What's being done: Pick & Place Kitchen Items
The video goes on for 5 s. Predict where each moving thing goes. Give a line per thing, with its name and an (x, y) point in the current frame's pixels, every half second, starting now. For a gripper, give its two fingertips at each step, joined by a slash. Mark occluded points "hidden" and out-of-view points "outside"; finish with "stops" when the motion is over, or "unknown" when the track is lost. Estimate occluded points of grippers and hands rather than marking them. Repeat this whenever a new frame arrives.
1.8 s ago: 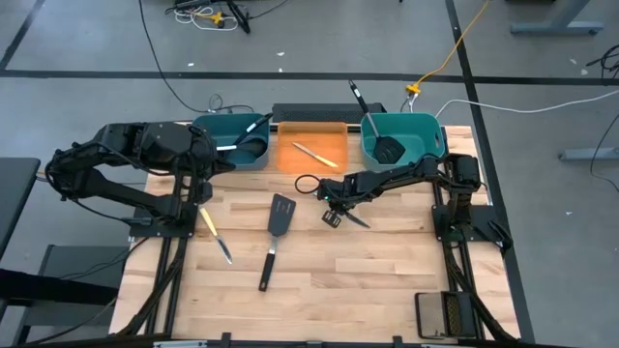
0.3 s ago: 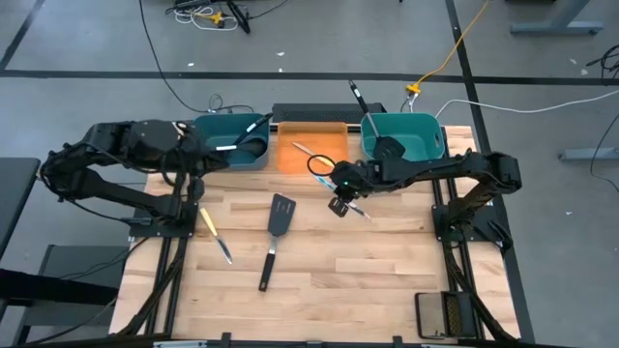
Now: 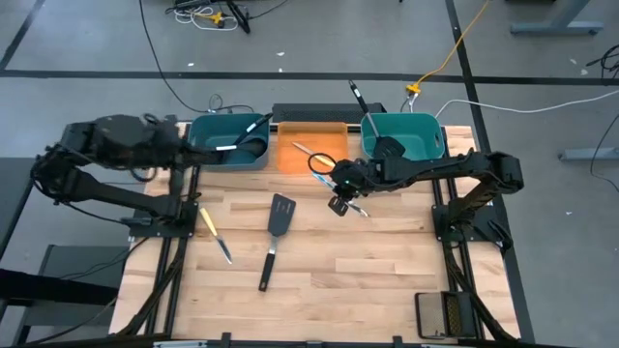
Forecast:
blue-handled knife: (340, 194) (334, 175) (329, 145) (325, 134) (327, 129) (327, 126) (320, 132) (315, 138) (314, 143) stops
robot's left gripper: (215, 157)/(215, 157) (200, 150)/(200, 150) (199, 150)/(199, 150) (199, 150)/(199, 150) (200, 153)/(200, 153) (202, 139)/(202, 139) stops
robot's right gripper: (334, 190)/(335, 188) (328, 172)/(329, 170) (324, 142)/(325, 140) (321, 129)/(322, 127) (322, 128)/(323, 126) (323, 121)/(324, 119) (315, 129)/(316, 127) (310, 134)/(311, 133) (310, 140)/(311, 139) stops

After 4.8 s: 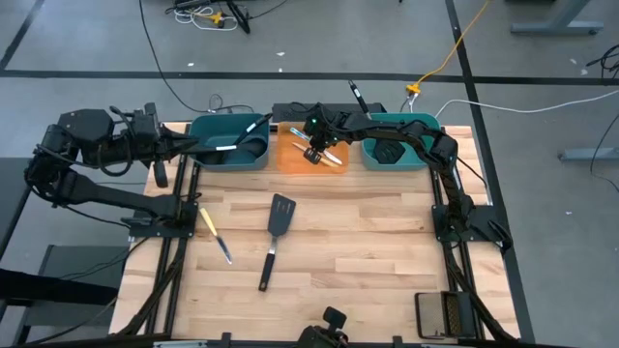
robot's right gripper: (312, 144)/(312, 142) (312, 144)/(312, 142) (309, 143)/(312, 140) (309, 144)/(312, 139) (308, 137)/(310, 134) (303, 125)/(304, 123) (296, 127)/(297, 126) (291, 134)/(291, 134) (298, 124)/(299, 124) (316, 115)/(316, 115) (320, 140)/(320, 140)

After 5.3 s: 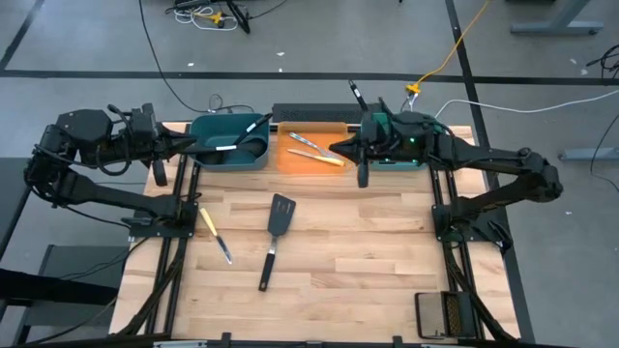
robot's left gripper: (200, 139)/(200, 139) (199, 135)/(199, 135) (220, 137)/(220, 137) (252, 157)/(252, 157) (260, 169)/(260, 170) (252, 187)/(252, 187) (240, 208)/(240, 208) (241, 210)/(241, 210) (246, 216)/(246, 216) (251, 225)/(251, 226) (256, 242)/(256, 242)
robot's right gripper: (329, 147)/(329, 147) (357, 155)/(357, 155) (364, 158)/(364, 157) (364, 164)/(364, 164) stops

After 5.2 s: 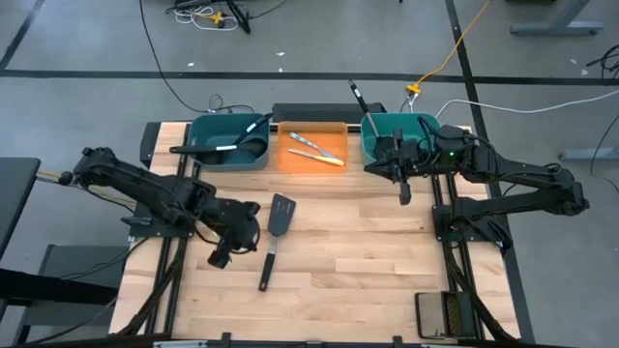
robot's left gripper: (255, 250)/(255, 250) (256, 266)/(256, 266) (257, 265)/(255, 268) (261, 260)/(253, 272) (266, 256)/(254, 272) (274, 260)/(260, 274) (269, 261)/(255, 274) (270, 260)/(256, 273) (273, 255)/(256, 272) (277, 260)/(258, 274) (277, 265)/(258, 277)
robot's right gripper: (364, 169)/(364, 168) (364, 170)/(364, 170) (364, 170)/(364, 170) (364, 170)/(364, 169) (365, 173)/(365, 173) (363, 180)/(363, 179) stops

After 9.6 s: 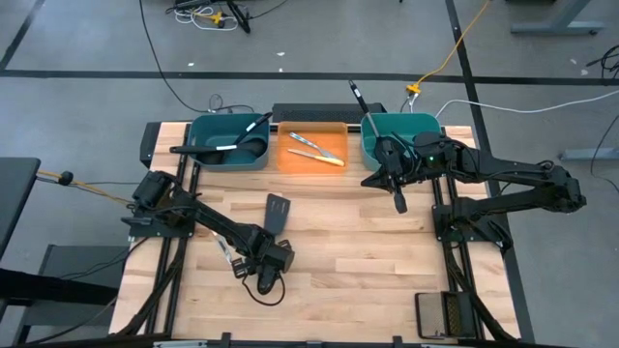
black slotted spatula: (272, 239) (266, 240) (263, 241) (262, 241) (263, 241) (265, 241) (267, 243) (268, 244) (262, 230) (251, 211) (240, 193)
robot's left gripper: (273, 264)/(262, 269) (272, 265)/(263, 268) (272, 265)/(264, 268) (272, 265)/(265, 268) (272, 265)/(265, 268) (276, 266)/(269, 269) (274, 265)/(267, 268) (280, 266)/(273, 269) (279, 263)/(272, 268) (275, 248)/(269, 253) (272, 221)/(266, 229)

